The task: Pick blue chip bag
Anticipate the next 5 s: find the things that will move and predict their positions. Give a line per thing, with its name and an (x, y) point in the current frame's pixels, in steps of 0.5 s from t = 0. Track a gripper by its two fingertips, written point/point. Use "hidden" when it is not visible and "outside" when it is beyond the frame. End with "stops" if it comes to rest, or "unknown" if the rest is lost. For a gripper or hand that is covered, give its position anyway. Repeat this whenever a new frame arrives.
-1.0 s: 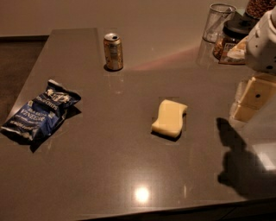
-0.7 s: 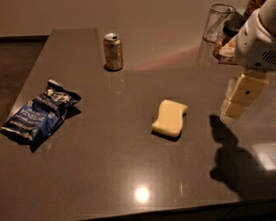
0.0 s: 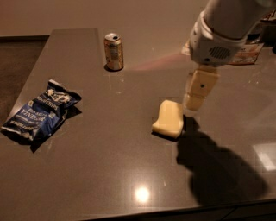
blue chip bag: (41, 112) (41, 112) (41, 112) (41, 112) (41, 112) (41, 112) (41, 112) (41, 113) (41, 114) (40, 108) (45, 101)
robot gripper: (189, 114)/(183, 52) (158, 114)/(154, 57) (146, 114)/(145, 63) (137, 110)/(139, 66) (112, 109)/(115, 66) (89, 112)/(93, 69) (73, 117)/(78, 74) (62, 121)/(67, 80) (58, 124)/(61, 87) (58, 116)/(59, 93) (60, 105)/(62, 89)

